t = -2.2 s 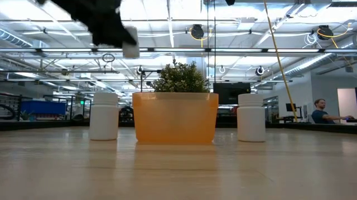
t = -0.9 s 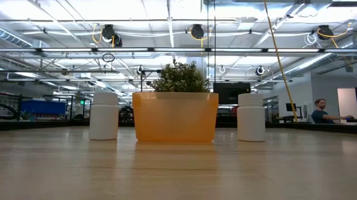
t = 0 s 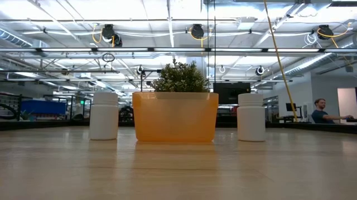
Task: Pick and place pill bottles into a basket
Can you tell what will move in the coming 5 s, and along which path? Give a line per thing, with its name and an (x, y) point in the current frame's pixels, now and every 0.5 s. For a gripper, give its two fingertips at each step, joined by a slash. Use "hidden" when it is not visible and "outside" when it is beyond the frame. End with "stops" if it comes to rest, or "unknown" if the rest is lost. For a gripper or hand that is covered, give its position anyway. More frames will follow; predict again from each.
white pill bottle: hidden hidden hidden hidden hidden (190, 10) (189, 42) (188, 75) (188, 90) (189, 102) (189, 114)
robot's left gripper: outside outside outside outside (166, 10)/outside outside (149, 16)/(151, 4) (144, 26)/(147, 13) (144, 27)/(148, 13) (144, 29)/(148, 17) (143, 30)/(148, 18)
robot's right gripper: outside outside outside outside outside outside/(183, 8) (183, 46)/(181, 53) (188, 63)/(187, 69) (189, 75)/(188, 79) (189, 87)/(188, 89) (189, 99)/(188, 101)

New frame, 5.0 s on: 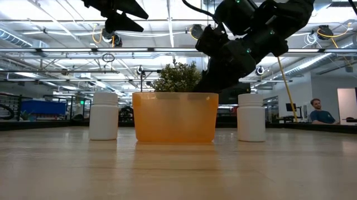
white pill bottle: (251, 118) (251, 118) (251, 118) (251, 118) (251, 118) (251, 118) (247, 98) (227, 68) (200, 65) (196, 99) (200, 116)
robot's left gripper: (143, 30)/(148, 18) (143, 30)/(147, 17) (142, 33)/(145, 20) (140, 35)/(144, 24) (139, 37)/(143, 26) (139, 38)/(142, 26) (139, 37)/(142, 26) (139, 37)/(143, 26) (139, 36)/(143, 26) (140, 35)/(142, 23) (141, 32)/(141, 18)
robot's right gripper: (189, 99)/(188, 101) (191, 85)/(189, 89) (238, 74)/(232, 80) (264, 62)/(249, 71) (260, 82)/(242, 87) (254, 98)/(237, 101) (252, 102)/(242, 103) (226, 19)/(218, 27) (197, 45)/(191, 50) (203, 95)/(196, 97) (198, 82)/(189, 85)

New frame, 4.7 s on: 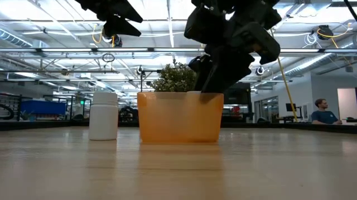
white pill bottle: (104, 117) (104, 117) (104, 117) (104, 117) (104, 117) (104, 117) (104, 117) (109, 93) (136, 61) (155, 65) (161, 92)
robot's left gripper: (141, 34)/(142, 21) (137, 36)/(135, 22) (115, 50)/(105, 30) (117, 64)/(96, 62) (121, 74)/(101, 69) (124, 89)/(103, 86) (122, 104)/(100, 101) (114, 104)/(104, 101) (148, 22)/(144, 14) (175, 53)/(174, 48) (179, 87)/(178, 85)
robot's right gripper: (201, 101)/(194, 102) (203, 57)/(195, 63) (280, 61)/(262, 70) (293, 65)/(275, 75) (294, 64)/(276, 75) (294, 64)/(276, 75) (294, 64)/(276, 75) (290, 62)/(273, 72) (280, 64)/(268, 71) stops

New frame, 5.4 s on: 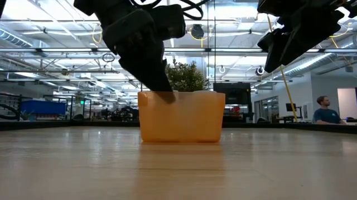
robot's left gripper: (173, 102)/(172, 100) (173, 105)/(172, 103) (169, 102)/(169, 100) (169, 102)/(168, 99) (172, 81)/(171, 72) (153, 5)/outside outside outside (83, 20)/(74, 8) (76, 25)/(66, 14) (75, 31)/(67, 20)
robot's right gripper: (280, 64)/(268, 70) (279, 63)/(267, 69) (279, 62)/(267, 69) (279, 63)/(267, 69) (279, 63)/(267, 69) (262, 40)/(253, 50) outside outside outside/(305, 5) outside/(307, 14) outside/(310, 14)

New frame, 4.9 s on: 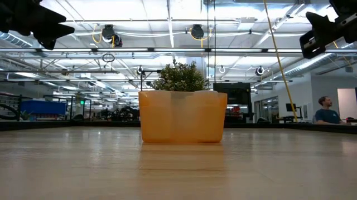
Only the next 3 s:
robot's left gripper: (74, 30)/(66, 20) (77, 34)/(70, 24) (80, 38)/(77, 29) (79, 37)/(75, 28) (75, 40)/(68, 30) (81, 37)/(71, 26) (80, 32)/(66, 20)
robot's right gripper: outside/(310, 12) outside/(311, 16) outside/(312, 4) stops

